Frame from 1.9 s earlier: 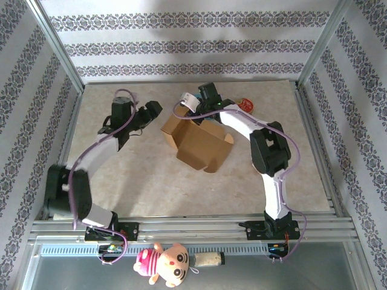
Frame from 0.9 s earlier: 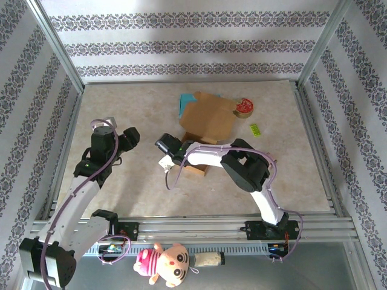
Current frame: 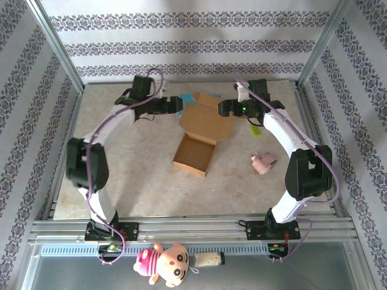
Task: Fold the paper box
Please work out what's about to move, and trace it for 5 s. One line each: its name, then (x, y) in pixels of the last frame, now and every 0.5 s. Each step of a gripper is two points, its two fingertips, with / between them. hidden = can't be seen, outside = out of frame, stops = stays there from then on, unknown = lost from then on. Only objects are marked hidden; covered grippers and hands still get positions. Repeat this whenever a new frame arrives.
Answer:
brown cardboard box: (202, 132) (202, 132) (203, 134) (194, 137) (189, 136) (192, 132) (195, 132) (197, 133) stops
robot's left gripper: (170, 108)/(183, 106) (183, 105)/(197, 107) (188, 112)/(190, 112) (179, 117)/(179, 117) (179, 117)/(179, 117) (179, 112)/(179, 112) (175, 109)/(181, 115) (160, 120)/(169, 125) (168, 119)/(177, 126) (174, 122)/(174, 122) (175, 121)/(175, 121)
robot's right gripper: (220, 108)/(238, 107) (228, 119)/(234, 123) (228, 120)/(229, 120) (218, 117)/(225, 115) (215, 108)/(233, 97) (199, 116)/(207, 107) (205, 111)/(205, 111) (201, 114)/(201, 113) (199, 114)/(199, 114) (196, 123)/(198, 106) (210, 115)/(227, 100)

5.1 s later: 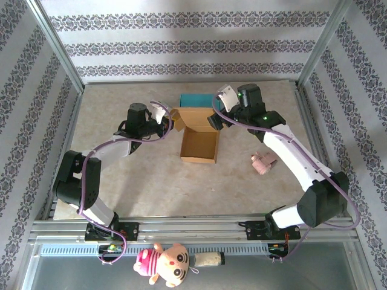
brown cardboard box: (198, 133) (198, 132) (195, 128) (194, 124) (192, 122) (191, 119) (191, 121) (191, 123) (190, 124) (189, 131) (188, 132)
robot's left gripper: (175, 120)/(175, 120) (175, 119)/(175, 119) (173, 117)/(173, 117) (175, 111)/(175, 111) (173, 113)/(173, 113) (175, 106)/(175, 106) (173, 111)/(173, 111) (173, 116)/(173, 116) (172, 120)/(172, 120) (173, 133)/(178, 132) (173, 139)/(181, 138)
robot's right gripper: (210, 116)/(228, 103) (216, 122)/(224, 117) (216, 118)/(220, 117) (213, 113)/(213, 113) (208, 115)/(208, 115) (208, 108)/(208, 108) (205, 112)/(205, 112) (205, 113)/(205, 113) (204, 116)/(204, 116) (204, 124)/(207, 124) (204, 131)/(213, 130)

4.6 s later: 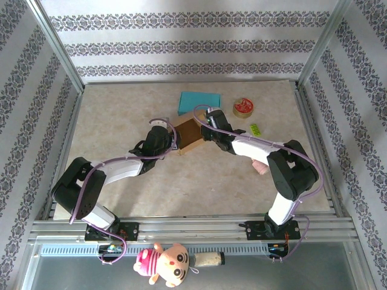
robot's left gripper: (172, 135)/(178, 134) (173, 139)/(182, 139) (165, 137)/(172, 136) (160, 132)/(164, 124) (166, 132)/(168, 126) (169, 134)/(170, 132) (161, 129)/(165, 123) (174, 142)/(177, 140) (170, 140)/(175, 135) (168, 143)/(176, 137) (170, 146)/(177, 141)
robot's right gripper: (204, 129)/(209, 128) (204, 132)/(214, 131) (204, 120)/(220, 115) (194, 90)/(206, 91) (196, 108)/(204, 109) (199, 122)/(206, 123) (199, 113)/(209, 114) (204, 126)/(212, 125) (202, 126)/(212, 124) (202, 131)/(211, 129) (201, 125)/(211, 123)

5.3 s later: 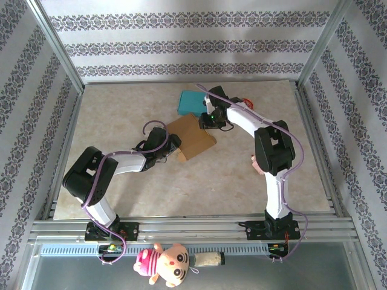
brown cardboard box: (190, 137) (189, 136) (195, 128) (199, 125) (201, 126) (200, 127) (195, 126) (180, 124) (167, 122) stops
robot's left gripper: (171, 147)/(178, 141) (164, 138)/(171, 131) (161, 142)/(171, 132) (170, 135)/(177, 126) (178, 116)/(190, 106) (181, 123)/(196, 115) (187, 126)/(194, 121) (169, 123)/(175, 116) (162, 125)/(167, 116) (156, 123)/(160, 114) (156, 124)/(162, 112)
robot's right gripper: (202, 127)/(209, 126) (203, 128)/(204, 128) (206, 129)/(206, 129) (212, 134)/(212, 134) (213, 134)/(213, 134) (213, 135)/(213, 135) (212, 133)/(215, 134) (189, 128)/(205, 116) (177, 146)/(183, 125) (173, 134)/(177, 121) (177, 132)/(179, 124)

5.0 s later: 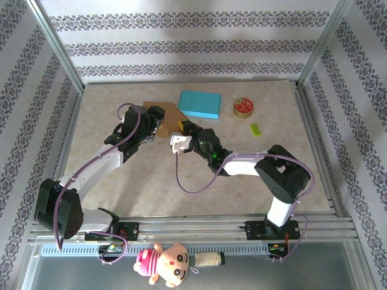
brown cardboard box: (166, 120) (178, 110) (188, 133) (191, 148) stops
robot's left gripper: (156, 124)/(162, 112) (131, 111)/(146, 104) (142, 121)/(159, 125) (143, 126)/(160, 134) (140, 131)/(157, 138) (149, 128)/(165, 134) (157, 133)/(171, 139) (157, 135)/(171, 141) (158, 139)/(171, 143) (158, 137)/(170, 141) (164, 139)/(169, 140)
robot's right gripper: (177, 132)/(179, 124) (189, 129)/(192, 119) (195, 136)/(195, 127) (196, 153)/(195, 144) (189, 151)/(187, 136) (205, 121)/(214, 113) (211, 136)/(221, 131) (212, 139)/(216, 136) (211, 139)/(212, 138) stops

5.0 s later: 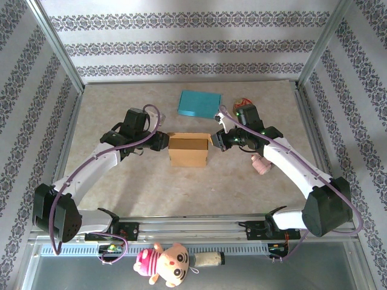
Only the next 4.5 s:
brown cardboard box: (189, 149) (188, 148) (190, 148) (190, 148) (190, 149) (191, 150) (191, 152) (192, 154) (192, 157) (193, 159)
robot's left gripper: (164, 139)/(169, 140) (168, 138)/(168, 138) (171, 139)/(171, 139) (170, 139)/(170, 139) (170, 140)/(170, 140) (171, 141)/(171, 141) (172, 142)/(172, 142) (172, 143)/(172, 143) (173, 148)/(173, 148) (173, 157)/(177, 157)
robot's right gripper: (210, 139)/(211, 139) (209, 137)/(209, 137) (211, 134)/(211, 134) (210, 134)/(210, 134) (210, 136)/(210, 136) (209, 137)/(210, 137) (210, 139)/(211, 139) (210, 141)/(210, 141) (210, 144)/(211, 144) (212, 152)/(216, 152)

